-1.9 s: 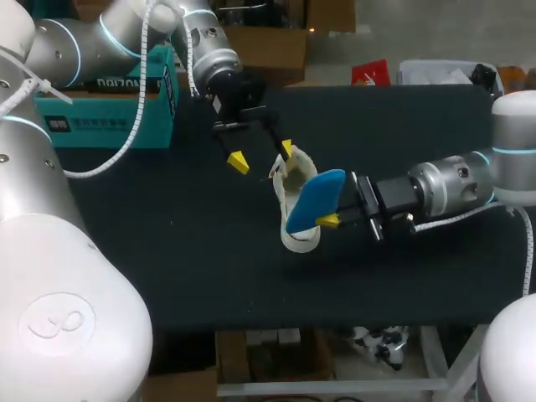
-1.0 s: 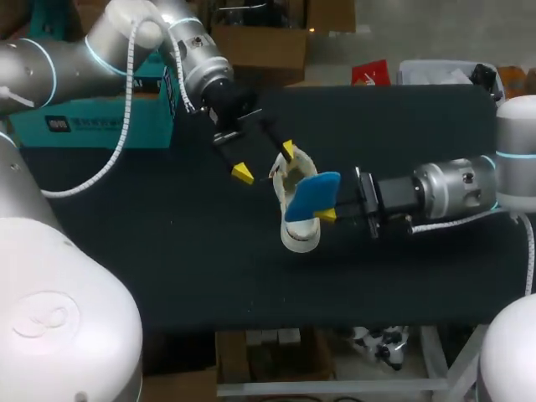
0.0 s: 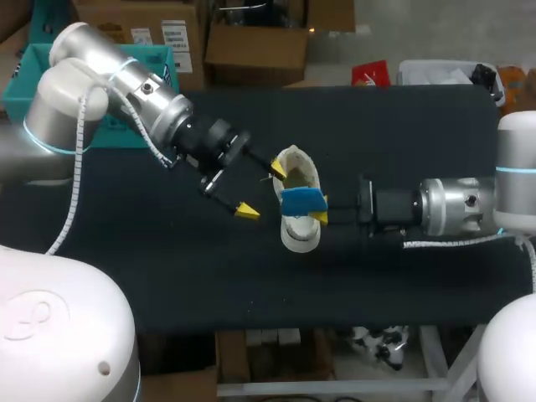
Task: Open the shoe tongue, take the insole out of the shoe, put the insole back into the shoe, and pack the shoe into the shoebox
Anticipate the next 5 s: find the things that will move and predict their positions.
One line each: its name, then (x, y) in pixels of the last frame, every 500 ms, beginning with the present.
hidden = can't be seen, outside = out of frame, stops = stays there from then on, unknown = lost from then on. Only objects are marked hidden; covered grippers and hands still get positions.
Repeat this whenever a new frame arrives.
robot's left gripper: (267, 191) (276, 198) (285, 201) (285, 206) (285, 200) (289, 194) (290, 191) (291, 193) (290, 189) (287, 191) (288, 196)

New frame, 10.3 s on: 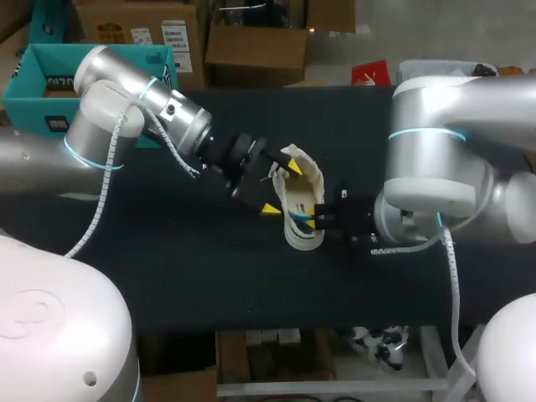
robot's left gripper: (286, 189) (272, 183) (251, 188) (243, 186) (235, 179) (236, 179) (241, 180) (249, 188) (256, 191) (265, 193) (271, 191)
robot's right gripper: (312, 219) (315, 223) (307, 217) (300, 217) (302, 223) (301, 220) (319, 208) (349, 200) (360, 194) (359, 193) (375, 196)

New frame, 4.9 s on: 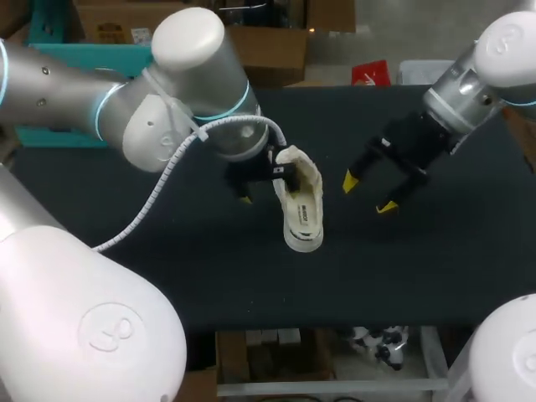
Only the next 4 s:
blue and white insole: (300, 201) (300, 201) (297, 201) (286, 198) (274, 196) (223, 159) (163, 114) (103, 69) (79, 68)
canvas sneaker: (299, 199) (299, 199) (298, 198) (287, 194) (276, 191) (228, 154) (170, 109) (112, 63) (88, 63)
robot's left gripper: (270, 192) (281, 190) (278, 190) (269, 186) (264, 178) (240, 131) (151, 53) (82, 29) (66, 34)
robot's right gripper: (369, 197) (390, 194) (402, 191) (429, 194) (425, 191) (419, 186) stops

